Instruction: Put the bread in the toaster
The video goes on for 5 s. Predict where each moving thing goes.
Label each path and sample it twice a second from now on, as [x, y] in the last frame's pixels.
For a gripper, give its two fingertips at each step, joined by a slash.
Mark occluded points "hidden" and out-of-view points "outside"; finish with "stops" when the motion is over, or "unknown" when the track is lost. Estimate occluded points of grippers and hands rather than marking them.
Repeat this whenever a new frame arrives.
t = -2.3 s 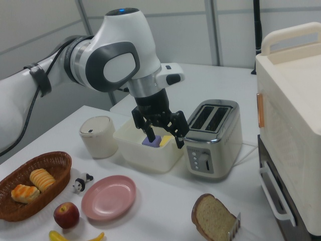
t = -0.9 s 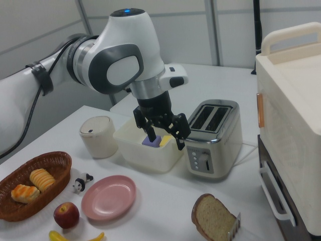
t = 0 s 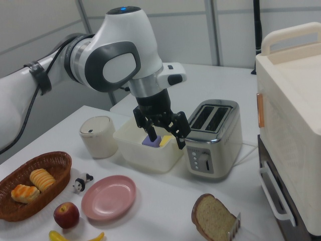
gripper: [182, 147]/[156, 140] [183, 150]/[157, 143] [185, 162]/[159, 156] [201, 189]/[175, 181] [212, 203]/[186, 195] [213, 214]/[195, 209] [210, 211]/[199, 209] [211, 205]/[204, 204] [212, 206]/[203, 204] [219, 205]/[192, 200] [216, 212]/[190, 207]

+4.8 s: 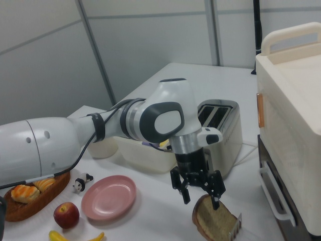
slice of bread: [216, 220] [216, 219] [216, 218] [218, 187] [220, 156] [221, 125] [214, 115] [208, 106] [213, 111] [217, 116] [219, 119]
gripper: [216, 207]/[190, 202] [214, 212]/[196, 209] [209, 209]/[205, 208] [210, 190]/[207, 189] [209, 155]/[207, 155] [211, 122]/[209, 121] [202, 98]/[200, 98] [200, 107]/[197, 106] [200, 116]/[198, 115] [203, 118]/[194, 115] [204, 116]/[194, 113]

